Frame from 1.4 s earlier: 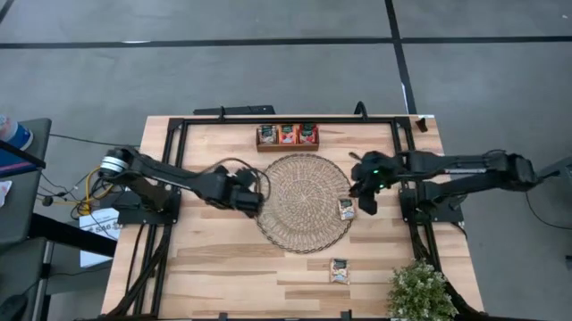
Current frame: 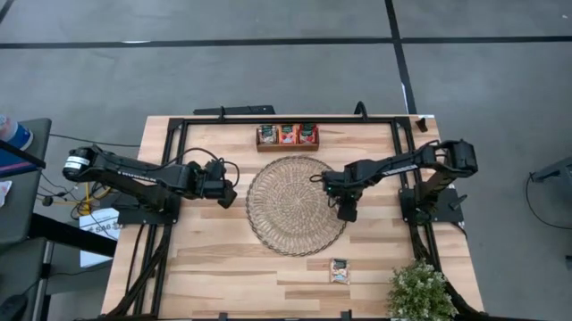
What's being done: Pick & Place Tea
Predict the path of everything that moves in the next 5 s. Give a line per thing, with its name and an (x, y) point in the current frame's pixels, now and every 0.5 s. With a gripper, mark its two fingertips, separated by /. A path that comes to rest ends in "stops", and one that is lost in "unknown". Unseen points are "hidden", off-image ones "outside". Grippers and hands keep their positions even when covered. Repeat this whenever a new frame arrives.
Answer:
robot's left gripper: (219, 181)/(221, 182) (220, 181)/(222, 182) (235, 189)/(237, 190) (260, 179)/(262, 181) (264, 171)/(266, 173) (263, 171)/(267, 174) (265, 171)/(270, 179) (267, 172)/(271, 180) (270, 172)/(275, 181) (273, 171)/(276, 176) (274, 175)/(274, 175)
robot's right gripper: (345, 205)/(346, 200) (348, 200)/(348, 200) (342, 187)/(342, 187) (311, 181)/(311, 181) (291, 181)/(291, 181) (287, 180)/(287, 180) (283, 183)/(283, 183) stops

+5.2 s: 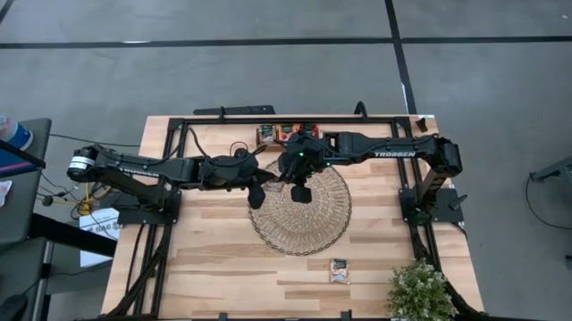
beige tea packet: (274, 185) (270, 169) (266, 153) (265, 140) (264, 131) (267, 126) (276, 125) (268, 130) stops
robot's left gripper: (274, 175)/(274, 175) (271, 171)/(271, 171) (267, 148)/(267, 148) (267, 129)/(267, 129) (260, 120)/(260, 120) (268, 117)/(268, 117) (276, 121)/(276, 121) (267, 122)/(267, 122) stops
robot's right gripper: (280, 181)/(280, 181) (291, 182)/(291, 174) (313, 180)/(312, 170) (334, 170)/(336, 161) (350, 169)/(353, 161) (349, 167)/(352, 159) (363, 165)/(366, 158) (388, 163)/(389, 157) (386, 167)/(386, 160) (370, 169)/(371, 163) (370, 168)/(372, 162)

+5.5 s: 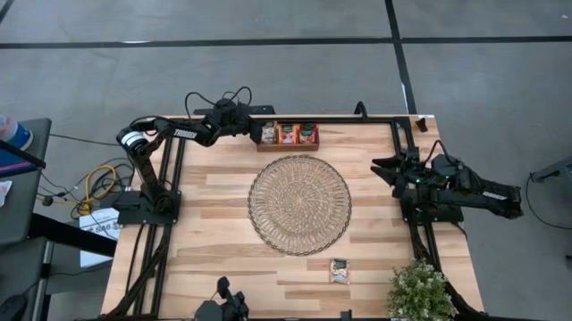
robot's left gripper: (266, 122)/(266, 122) (266, 121)/(266, 121) (267, 123)/(267, 123) (266, 122)/(268, 124) (266, 116)/(268, 118) (278, 169)/(278, 171) (270, 188)/(272, 191) (252, 193)/(253, 195) (243, 186)/(244, 189) stops
robot's right gripper: (370, 168)/(372, 161) (370, 167)/(372, 161) (370, 168)/(372, 161) (371, 167)/(372, 161) (371, 167)/(372, 161) (371, 167)/(372, 161) (370, 168)/(371, 164) (362, 203)/(361, 199) (358, 236)/(357, 233) (351, 248)/(351, 245) (348, 254)/(348, 248)

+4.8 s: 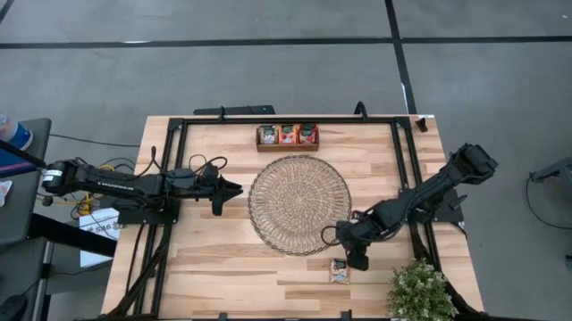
beige tea packet: (340, 271) (340, 271) (340, 271) (340, 271) (339, 270) (328, 255) (310, 230) (291, 206) (268, 190) (259, 187) (260, 188)
robot's left gripper: (242, 187)/(243, 191) (242, 187)/(243, 190) (242, 187)/(243, 191) (241, 189)/(242, 192) (241, 189)/(242, 192) (241, 189)/(242, 193) (241, 188)/(242, 192) (244, 183)/(243, 187) (253, 177)/(252, 181) (254, 175)/(254, 179) (253, 169)/(254, 174)
robot's right gripper: (349, 251)/(349, 247) (349, 259)/(350, 248) (344, 264)/(345, 255) (342, 265)/(343, 257) (343, 261)/(344, 258) (344, 260)/(344, 260) (328, 251)/(328, 251) (297, 200)/(297, 200) (270, 179)/(270, 179) stops

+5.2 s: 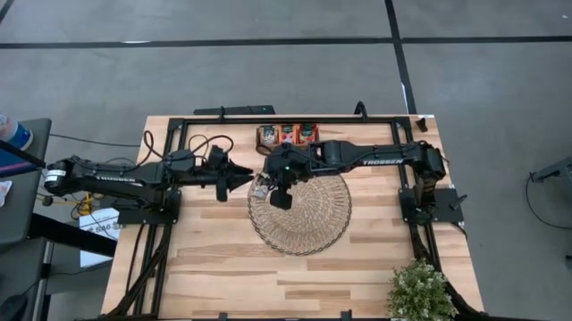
beige tea packet: (261, 188) (257, 187) (257, 188) (258, 188) (259, 188) (259, 187) (264, 171) (269, 154) (274, 137) (270, 135) (267, 134)
robot's left gripper: (253, 171)/(254, 176) (255, 172)/(255, 178) (260, 173)/(260, 178) (262, 173)/(263, 178) (262, 175)/(263, 176) (262, 174)/(262, 174) (261, 165)/(261, 165) (263, 148)/(263, 148) (273, 130)/(273, 130) (271, 127)/(271, 127) (266, 128)/(266, 128)
robot's right gripper: (267, 181)/(267, 181) (264, 178)/(264, 178) (265, 178)/(265, 178) (268, 179)/(268, 179) (268, 179)/(268, 179) (268, 181)/(268, 180) (299, 178)/(300, 170) (317, 183)/(318, 178) (337, 189)/(338, 185) (353, 191)/(354, 188) (359, 191)/(359, 188)

